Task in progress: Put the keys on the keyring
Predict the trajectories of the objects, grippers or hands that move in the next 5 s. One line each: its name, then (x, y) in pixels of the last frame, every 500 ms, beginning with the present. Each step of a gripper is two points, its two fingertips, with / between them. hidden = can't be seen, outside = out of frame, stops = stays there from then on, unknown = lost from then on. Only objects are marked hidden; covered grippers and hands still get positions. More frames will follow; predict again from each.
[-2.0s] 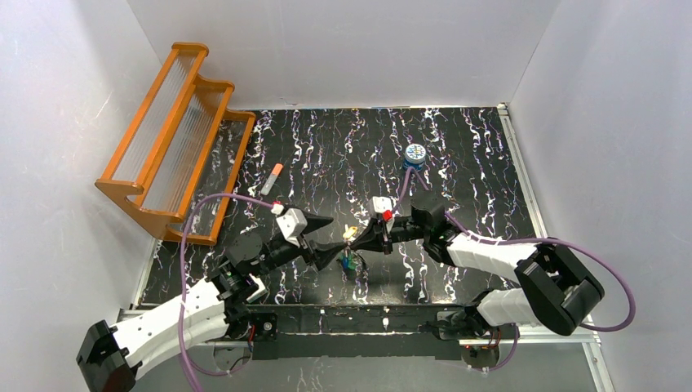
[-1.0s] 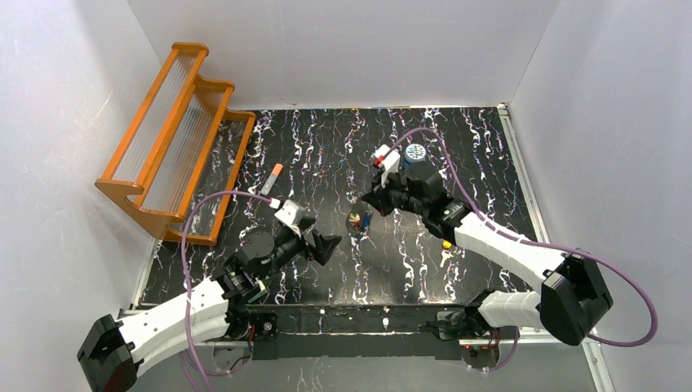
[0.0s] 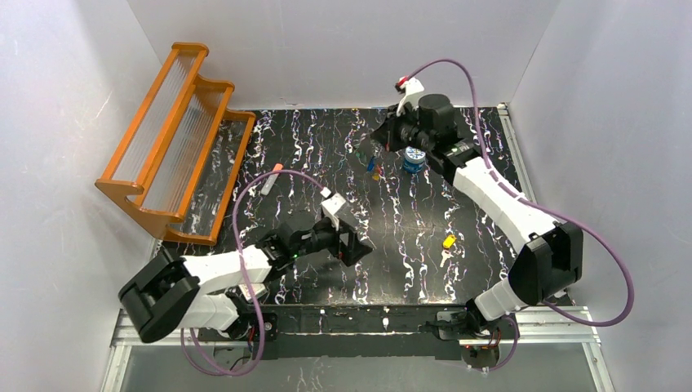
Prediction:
keyring with coloured key tags: (370, 158) (407, 139) (417, 134) (417, 142) (417, 145) (419, 143) (417, 148) (417, 167) (406, 218) (401, 224) (401, 225)
key with yellow tag: (447, 249) (447, 249) hidden hidden (428, 261) (398, 255) (363, 247) stops
robot's left gripper: (354, 229)/(372, 248) (409, 225)/(417, 248) (444, 237)/(455, 261) (448, 231)/(461, 251) (437, 241)/(442, 249) (397, 245)/(401, 250) (350, 229)/(359, 236) (339, 219)/(352, 228) (342, 236)/(353, 243) (351, 241)/(358, 246) (353, 246)/(361, 250)
robot's right gripper: (372, 134)/(372, 134) (413, 117)/(413, 117) (424, 114)/(424, 114) (429, 117)/(429, 117) (429, 116)/(429, 116) (429, 116)/(429, 116) (427, 123)/(427, 123) (425, 149)/(425, 149) (407, 202)/(407, 202) (397, 214)/(397, 214) (397, 215)/(397, 215)

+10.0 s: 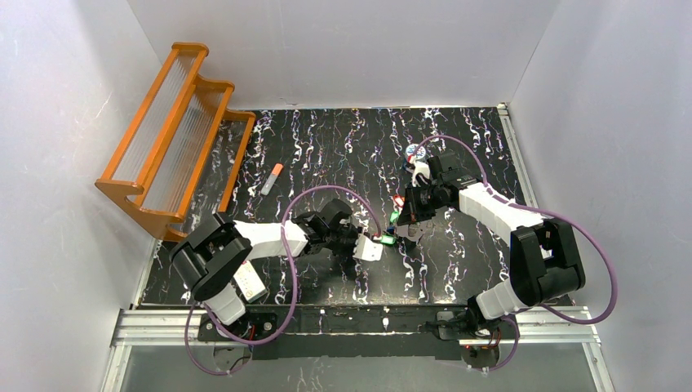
keyring with coloured key tags: (402, 227) (402, 227) (401, 231) (372, 222) (358, 224) (356, 234) (353, 244) (354, 246) (355, 243) (353, 245) (353, 249)
key with yellow tag: hidden hidden (351, 240) (354, 240) (352, 242) (348, 244) (344, 247) (342, 250) (343, 254) stops
robot's left gripper: (361, 245)/(360, 249) (359, 246)/(359, 247) (350, 234)/(350, 236) (339, 225)/(340, 226) (336, 228)/(337, 229) (337, 233)/(337, 234) (337, 240)/(338, 241) (334, 247)/(335, 249) stops
robot's right gripper: (398, 223)/(398, 223) (398, 223)/(398, 223) (391, 220)/(391, 220) (372, 210)/(372, 210) (366, 210)/(366, 210) (359, 235)/(359, 235) (356, 253)/(356, 253) (356, 253)/(356, 253) (354, 248)/(354, 248) (350, 247)/(350, 247) (351, 254)/(351, 254)

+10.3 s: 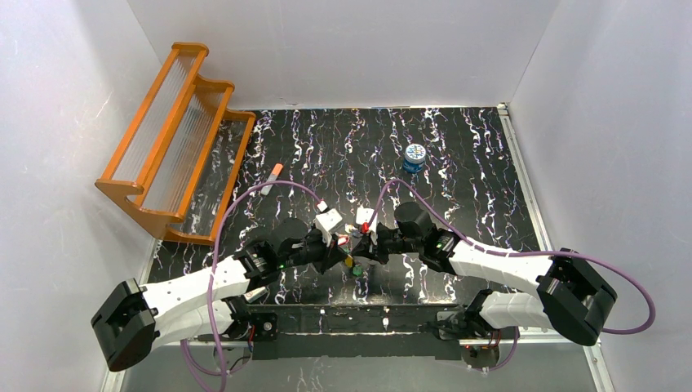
keyring with coloured key tags: (351, 249) (350, 249) (351, 249) (353, 251) (353, 255) (352, 256) (350, 253) (346, 252) (340, 252) (338, 261) (339, 261)
robot's left gripper: (347, 255)/(348, 256) (343, 257)/(343, 258) (338, 251)/(344, 259) (339, 251)/(343, 261) (347, 253)/(349, 260) (350, 255)/(351, 256) (349, 248)/(350, 249) (332, 232)/(332, 234) (345, 239)/(346, 240) (353, 250)/(353, 251) (354, 249)/(354, 250)
robot's right gripper: (351, 253)/(351, 253) (351, 253)/(351, 253) (351, 253)/(351, 253) (355, 259)/(355, 259) (353, 256)/(353, 256) (353, 256)/(353, 256) (352, 254)/(357, 235) (348, 240)/(354, 220) (352, 241)/(355, 225) (358, 249)/(360, 238) (355, 254)/(356, 247)

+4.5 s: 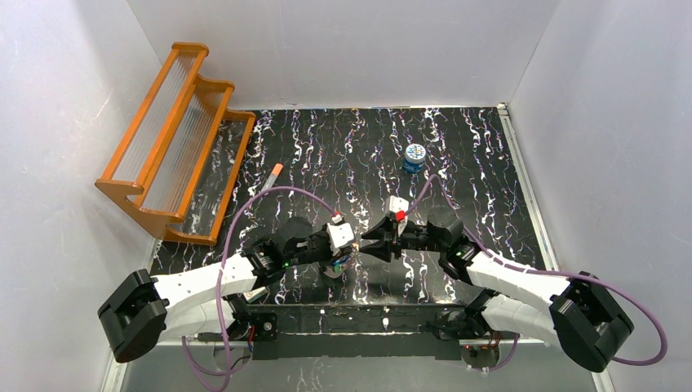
keyring with coloured key tags: (338, 261) (339, 261) (340, 261) (343, 262) (348, 256) (350, 257) (351, 258) (352, 257) stops
key with yellow tag: (337, 263) (339, 262) (341, 261) (346, 260) (345, 267) (346, 267) (348, 267) (349, 266) (351, 264) (353, 262) (355, 259)
robot's right gripper: (358, 248)/(360, 237) (355, 254)/(356, 247) (354, 249)/(354, 249) (359, 256)/(359, 256) (357, 258)/(357, 258) (357, 260)/(357, 260) (357, 258)/(357, 258) (357, 256)/(357, 256) (357, 256)/(357, 256) (358, 260)/(357, 252) (361, 256)/(362, 240)

